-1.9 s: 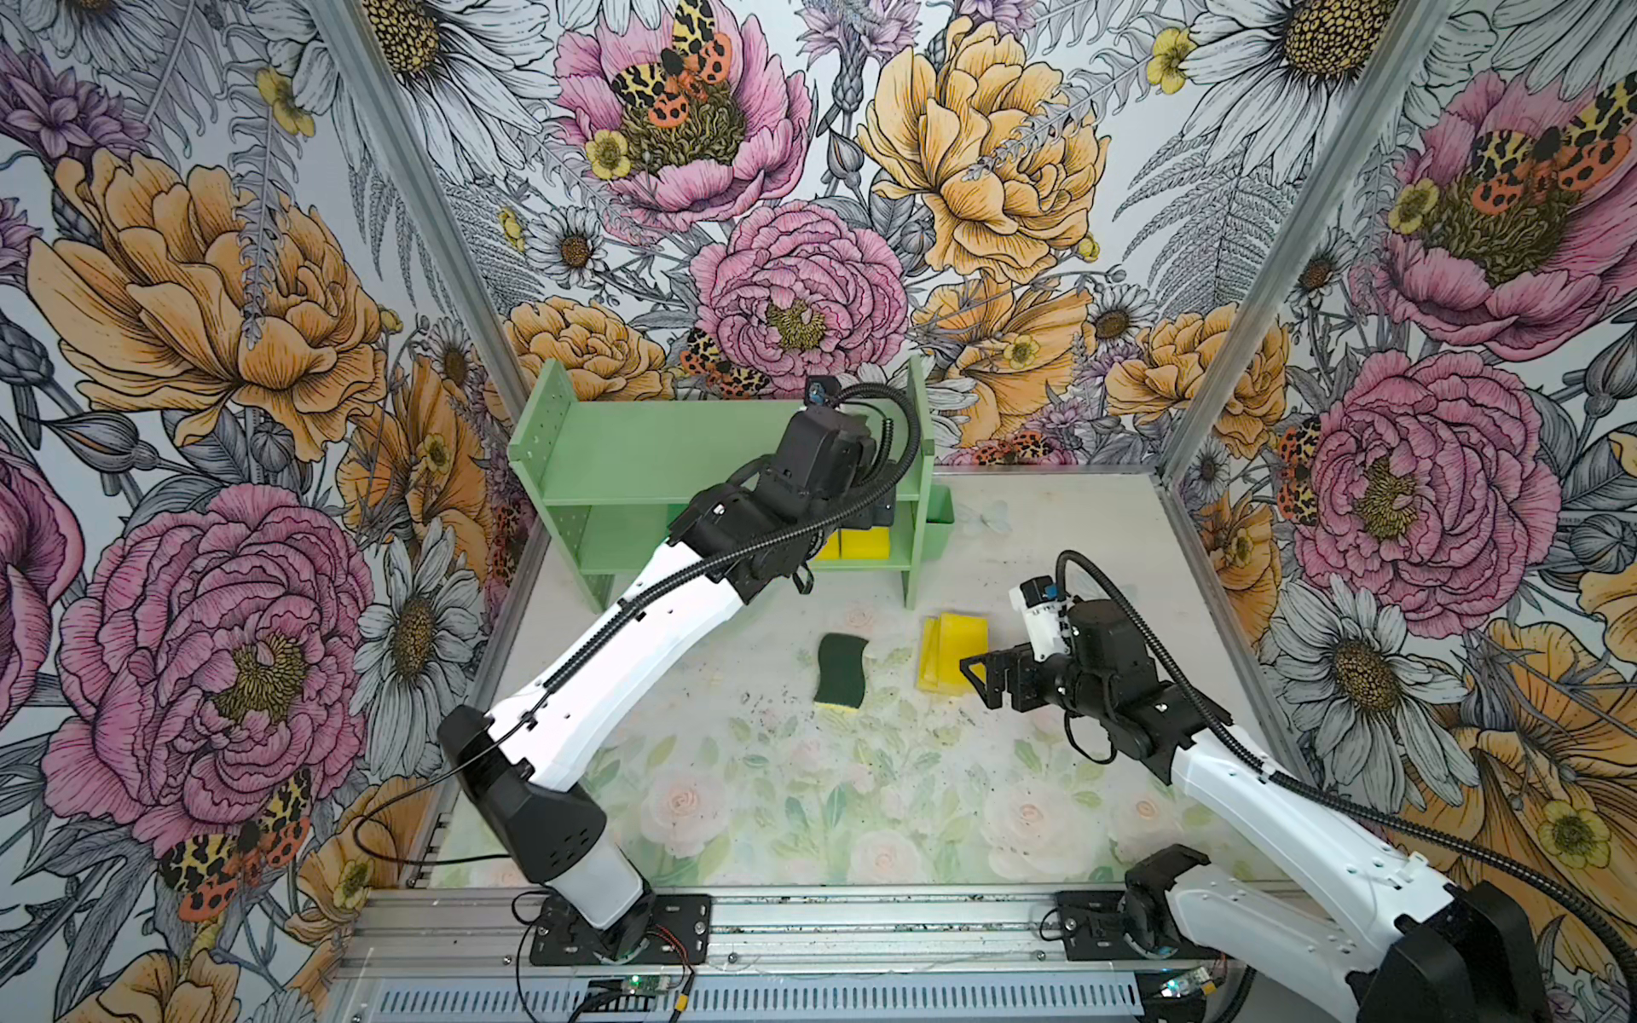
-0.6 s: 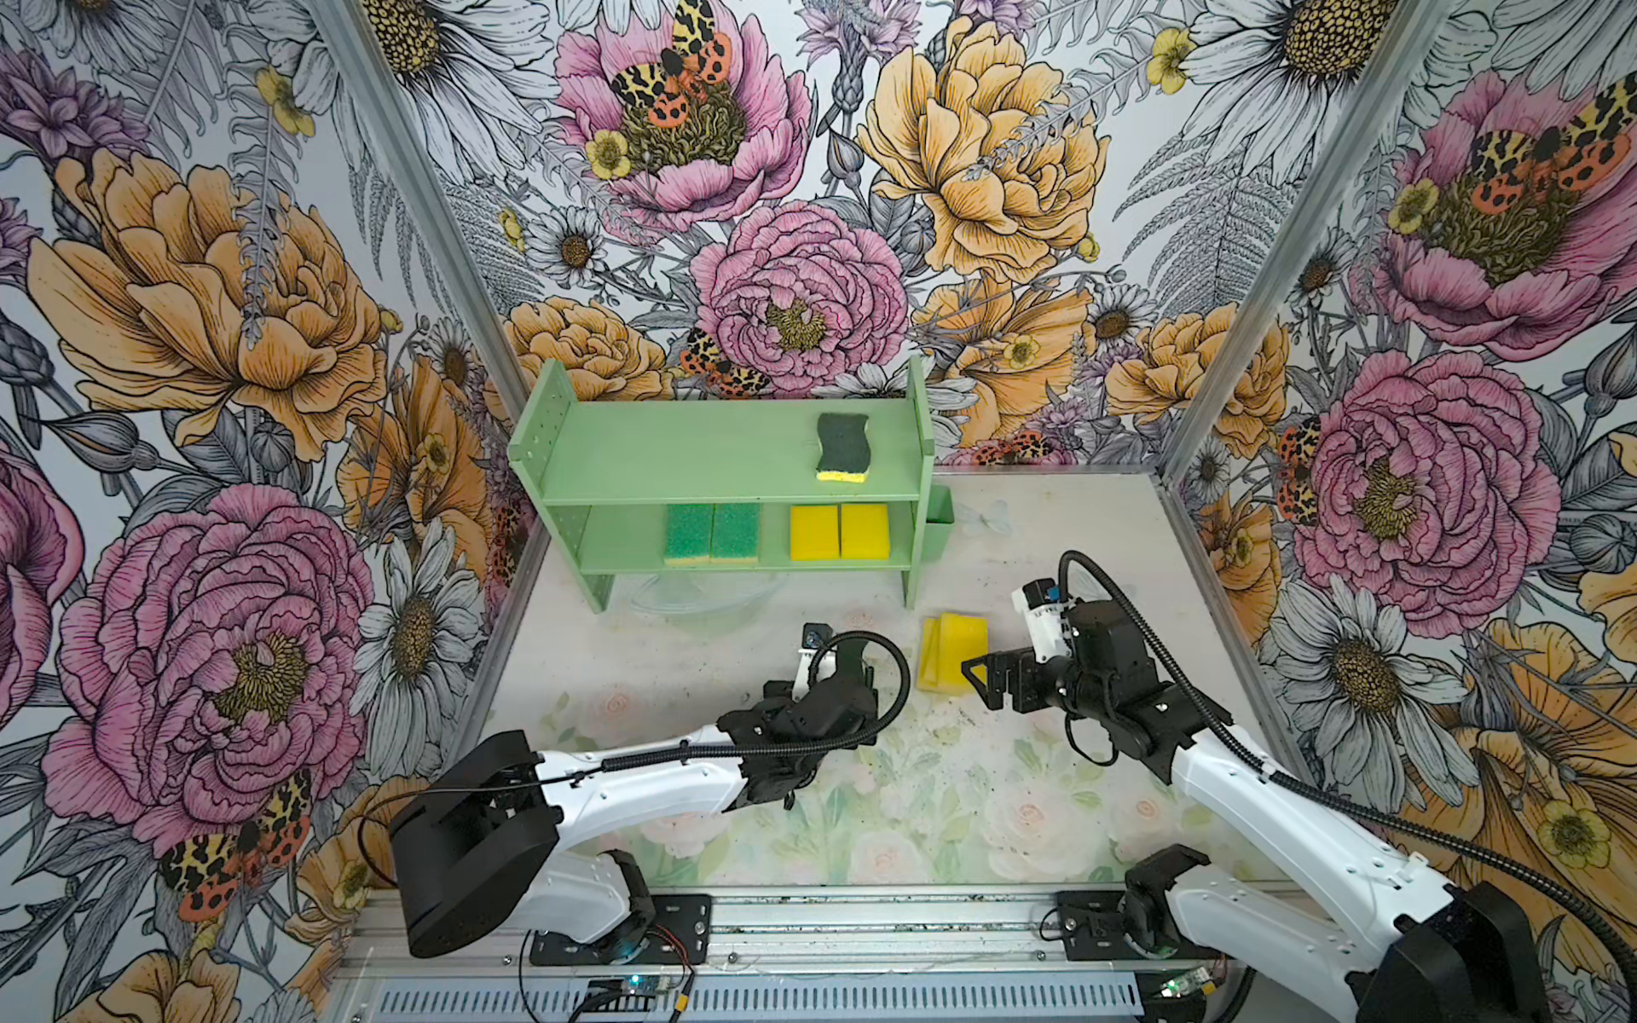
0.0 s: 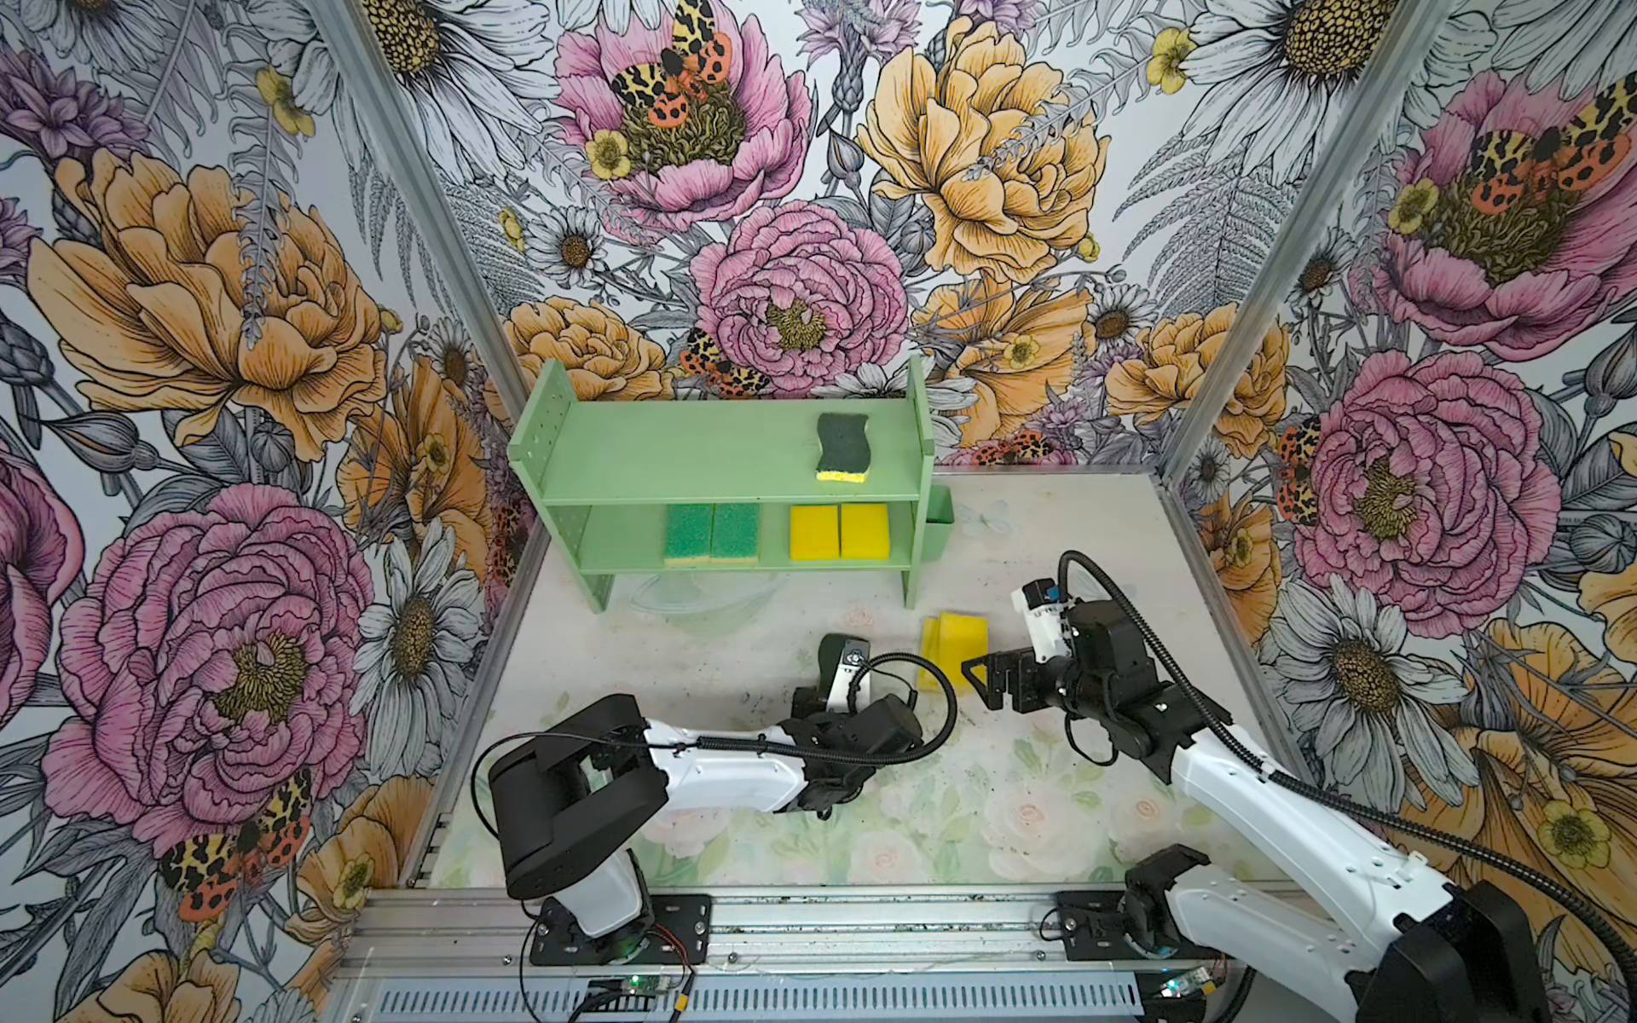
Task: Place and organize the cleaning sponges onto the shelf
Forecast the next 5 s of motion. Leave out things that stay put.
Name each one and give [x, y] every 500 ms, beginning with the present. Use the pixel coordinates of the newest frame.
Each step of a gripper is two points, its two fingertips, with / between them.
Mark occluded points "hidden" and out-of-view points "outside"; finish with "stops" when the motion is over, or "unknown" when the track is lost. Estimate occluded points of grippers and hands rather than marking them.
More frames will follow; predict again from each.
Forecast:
dark green wavy sponge: [842, 670] [842, 670] [842, 670] [842, 670] [835, 655] [811, 598] [787, 541] [756, 468] [763, 451] [779, 449] [788, 448]
robot's left gripper: [818, 690]/[884, 701] [820, 692]/[884, 702] [814, 689]/[875, 694] [822, 692]/[874, 695] [827, 694]/[864, 696] [820, 664]/[860, 667] [795, 613]/[842, 616] [729, 511]/[784, 508] [743, 465]/[792, 465] [765, 460]/[811, 461] [764, 466]/[811, 466]

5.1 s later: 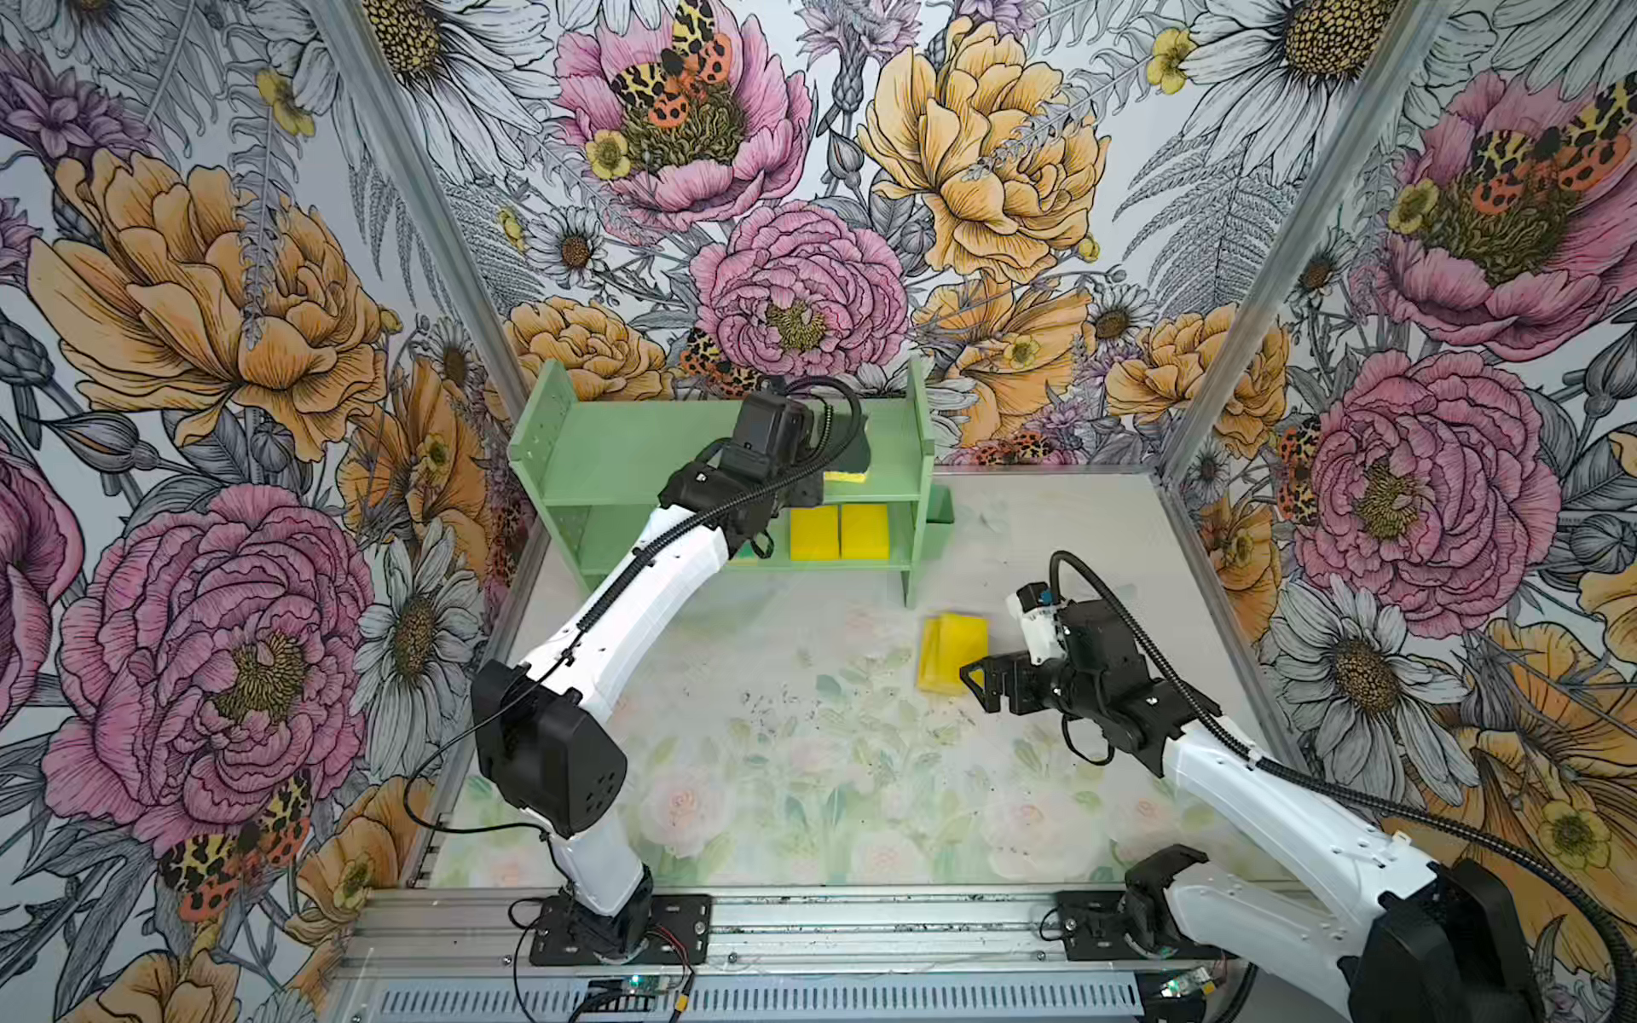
yellow sponge: [962, 650] [962, 650] [962, 650] [962, 650] [962, 650] [956, 650] [925, 654] [890, 657] [854, 664] stops
yellow sponge: [952, 652] [952, 652] [952, 652] [952, 652] [952, 652] [946, 653] [917, 654] [884, 657] [851, 661] stops
yellow sponge: [946, 655] [946, 655] [946, 655] [946, 655] [946, 655] [941, 655] [914, 657] [884, 659] [849, 664] stops
robot's left gripper: [764, 466]/[812, 466] [762, 469]/[816, 468] [755, 461]/[815, 459] [747, 480]/[823, 482] [768, 624]/[835, 626] [769, 640]/[834, 638] [760, 653]/[825, 649] [746, 660]/[811, 655] [743, 666]/[807, 659] [787, 680]/[853, 684] [814, 687]/[880, 690]
robot's right gripper: [963, 672]/[1016, 663] [963, 672]/[1016, 663] [964, 671]/[1016, 662] [988, 664]/[1048, 664] [1006, 650]/[1069, 652] [987, 647]/[1045, 644] [955, 652]/[1011, 644] [921, 656]/[974, 646] [881, 663]/[932, 651] [895, 668]/[947, 654] [939, 664]/[994, 656]

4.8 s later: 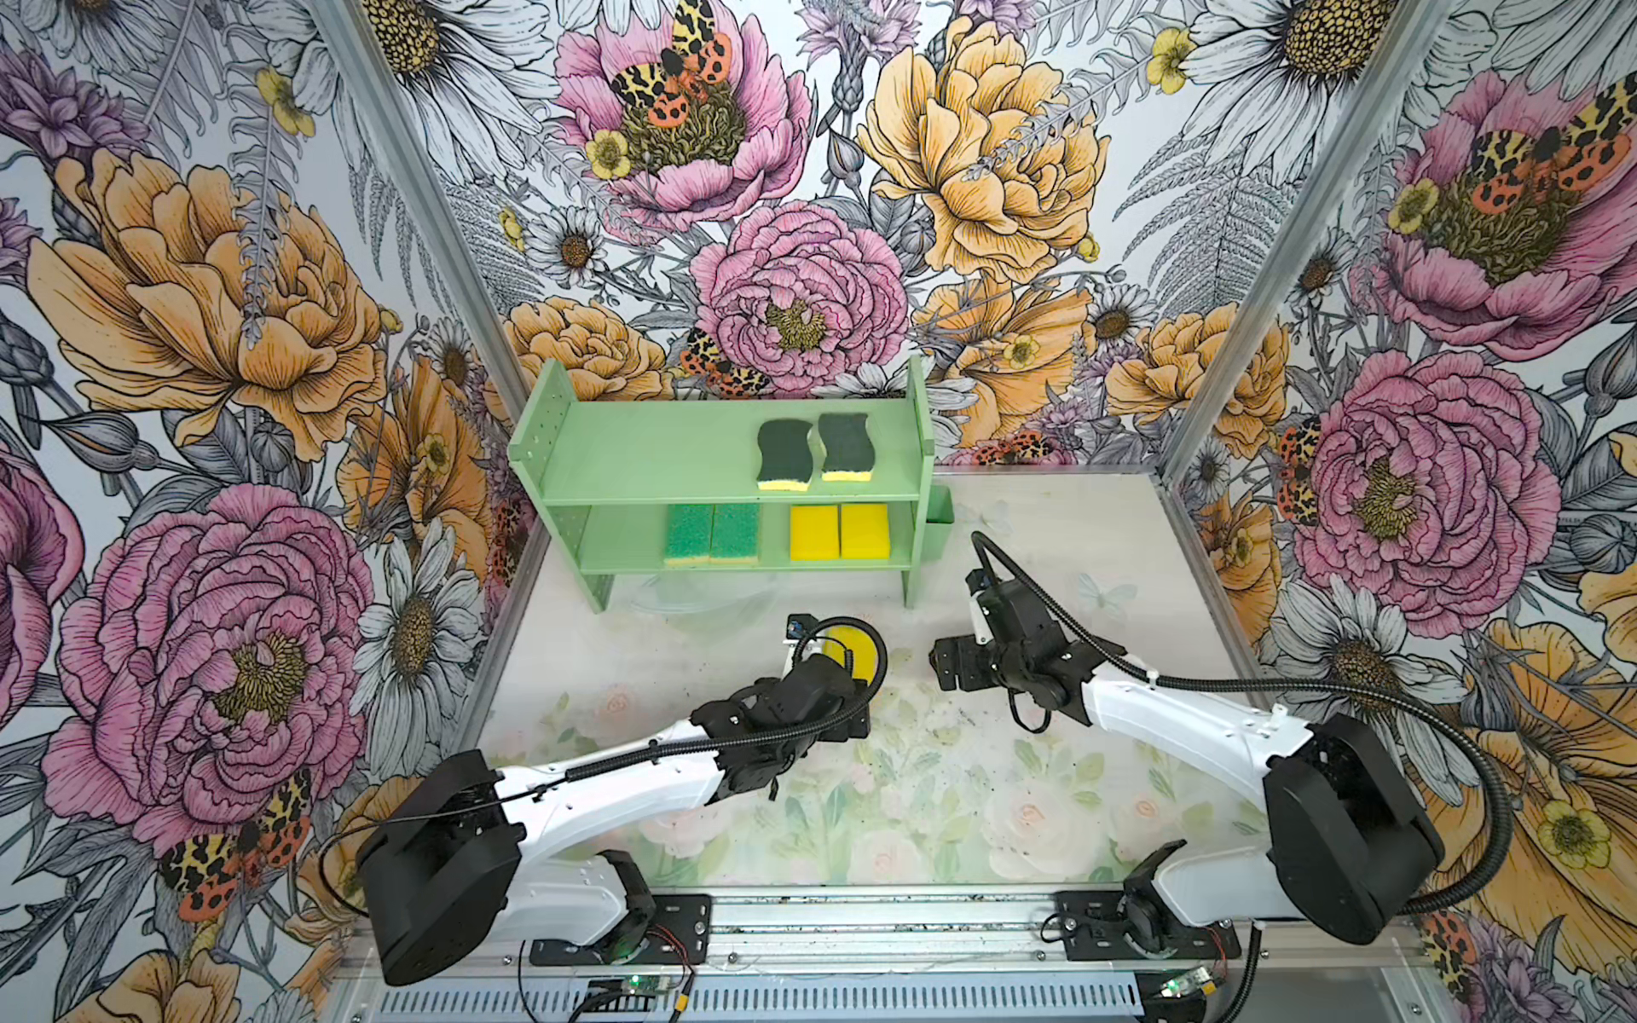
yellow sponge: [847, 665] [847, 665] [847, 665] [847, 665] [847, 665] [847, 665] [847, 655] [831, 632] [780, 572] [723, 499] [705, 456]
robot's left gripper: [799, 688]/[865, 690] [818, 691]/[885, 695] [817, 685]/[884, 689] [820, 689]/[879, 693] [821, 690]/[872, 693] [826, 695]/[868, 698] [825, 683]/[863, 684] [811, 669]/[848, 672] [746, 619]/[787, 619] [696, 541]/[741, 539] [679, 478]/[722, 475]

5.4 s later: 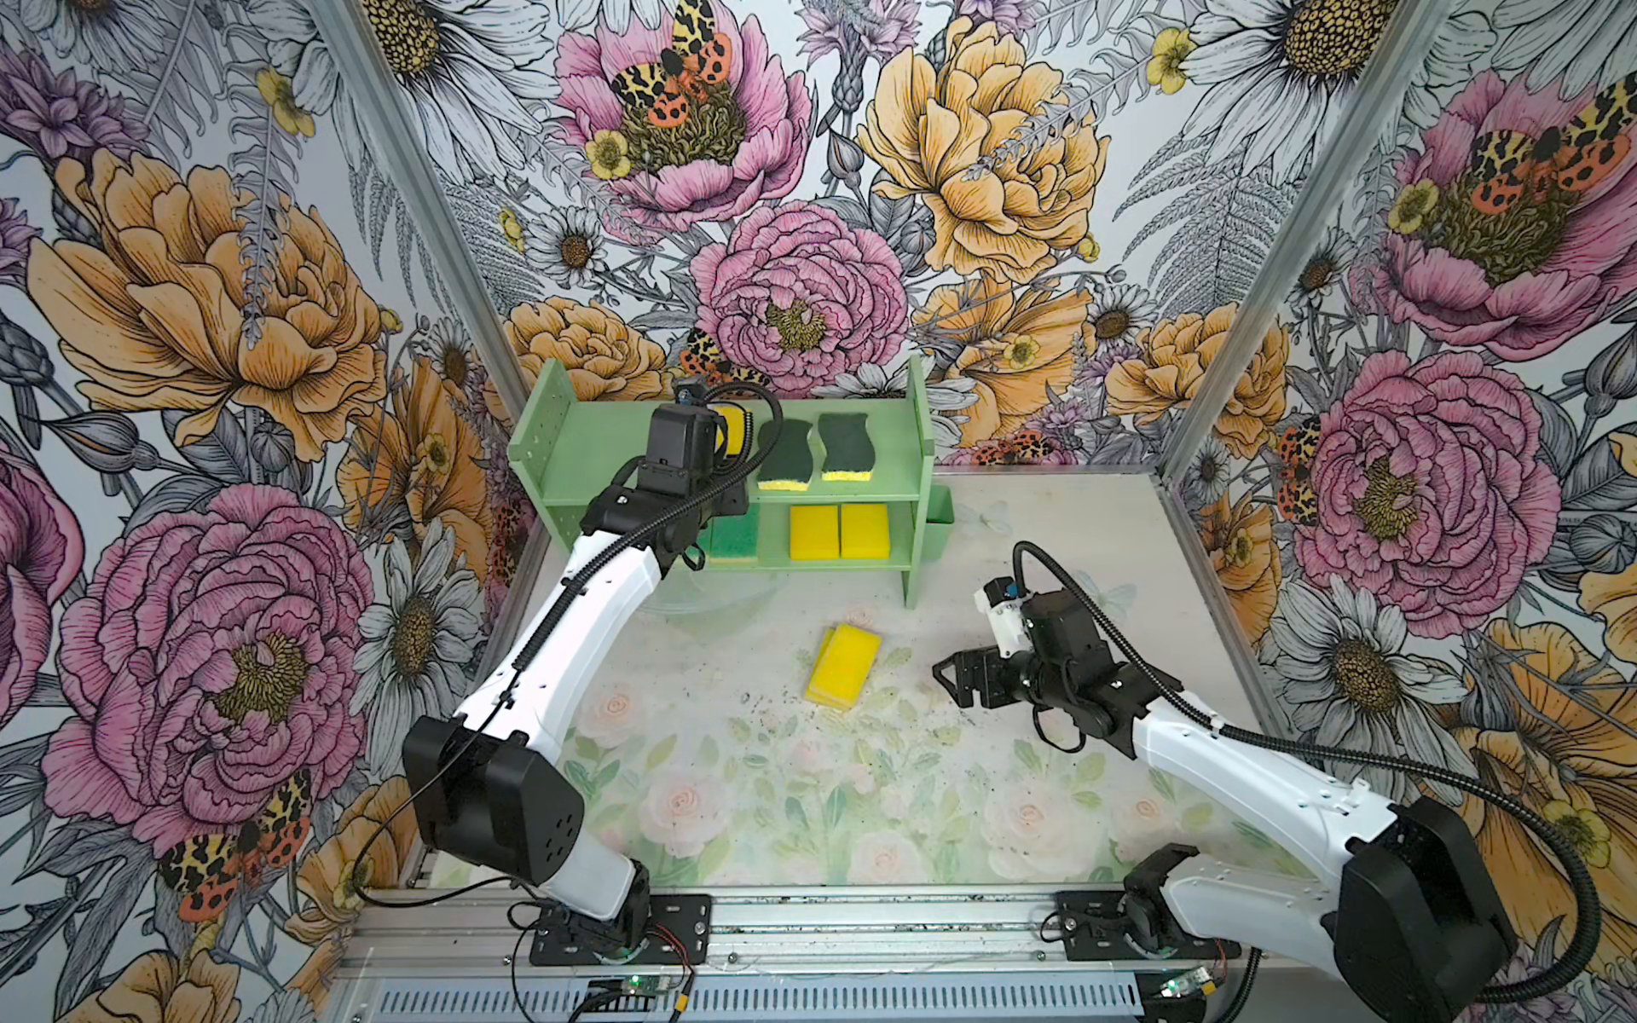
robot's left gripper: [700, 474]/[738, 472] [696, 469]/[742, 465] [690, 471]/[743, 465] [673, 457]/[745, 447] [721, 557]/[793, 564] [765, 648]/[829, 662] [822, 673]/[883, 697] [809, 685]/[870, 707] [812, 681]/[873, 703] [805, 675]/[864, 694] [808, 681]/[861, 698]

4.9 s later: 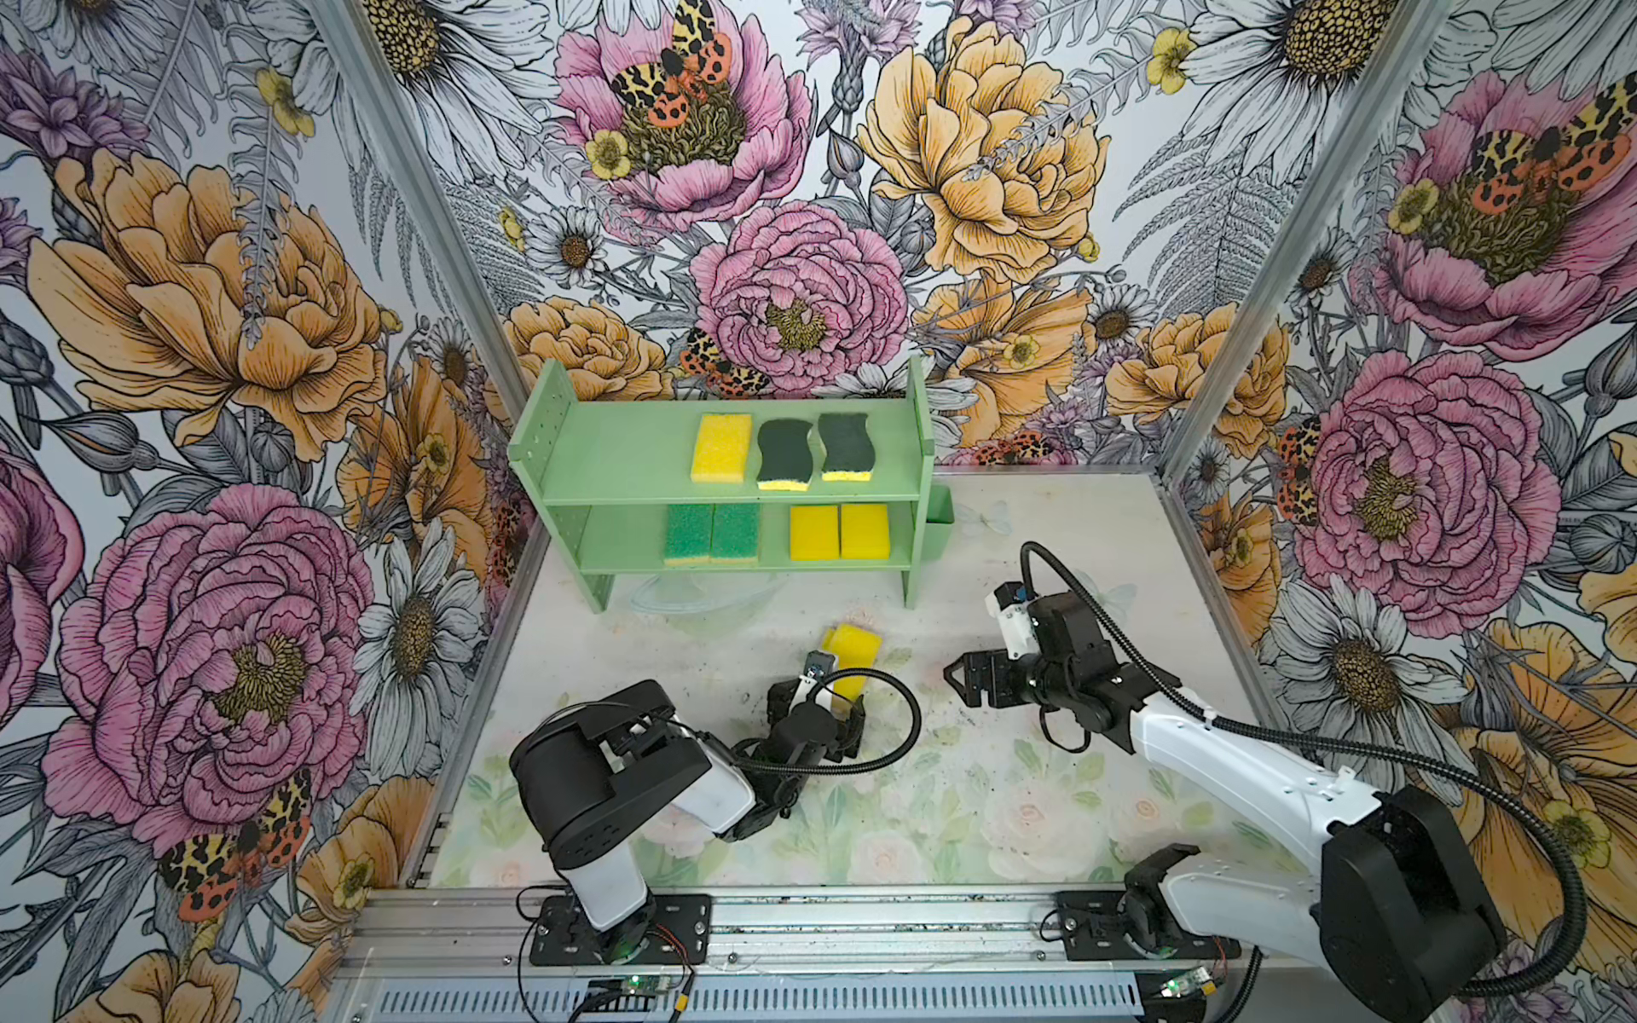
yellow sponge: [844, 662] [846, 658] [844, 651] [820, 617] [758, 574] [704, 513] [671, 464] [658, 443] stops
robot's left gripper: [806, 681]/[861, 699] [815, 679]/[856, 692] [816, 675]/[853, 687] [796, 651]/[834, 660] [727, 610]/[771, 615] [666, 548]/[714, 548] [632, 500]/[677, 497] [631, 471]/[674, 466] stops

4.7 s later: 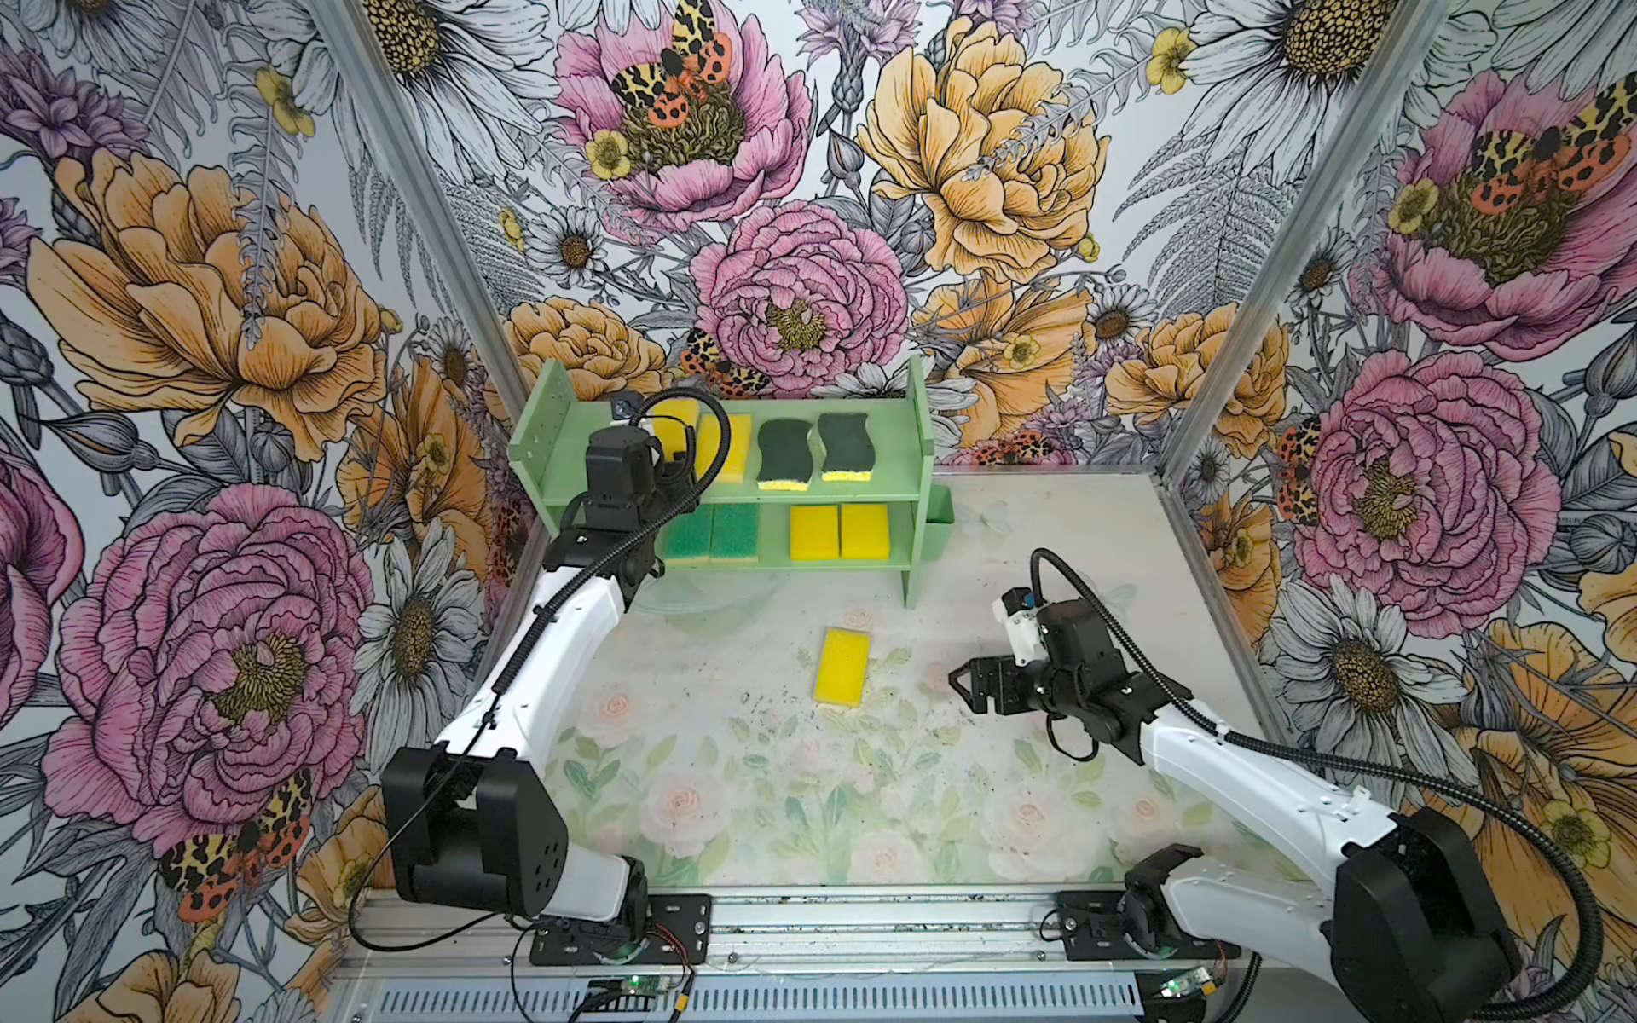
robot's left gripper: [640, 462]/[686, 457] [639, 466]/[686, 461] [637, 464]/[689, 457] [633, 463]/[689, 456] [602, 444]/[671, 433] [703, 532]/[774, 534] [780, 664]/[843, 675] [808, 678]/[870, 693] stops

